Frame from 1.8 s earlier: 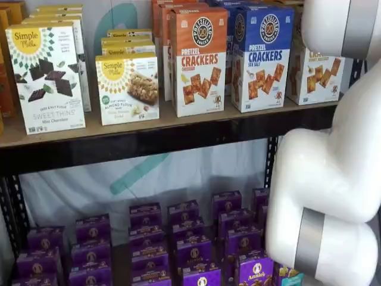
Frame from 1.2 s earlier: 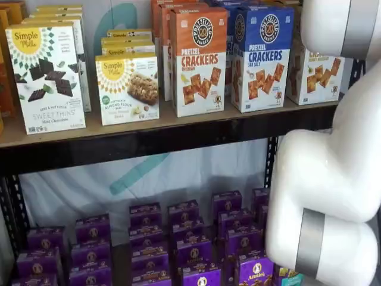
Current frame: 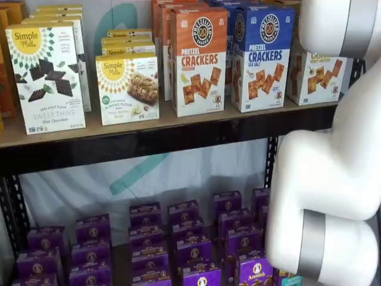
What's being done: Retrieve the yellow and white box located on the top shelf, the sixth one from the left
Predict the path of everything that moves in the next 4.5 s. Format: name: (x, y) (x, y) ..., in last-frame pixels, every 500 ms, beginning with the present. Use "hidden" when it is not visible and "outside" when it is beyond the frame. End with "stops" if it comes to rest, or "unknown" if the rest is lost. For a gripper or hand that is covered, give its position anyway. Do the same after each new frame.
yellow and white pretzel crackers box: (320, 55) (320, 55) (320, 55) (320, 55) (321, 55) (323, 54) (325, 53) (326, 57) (325, 68) (325, 78)

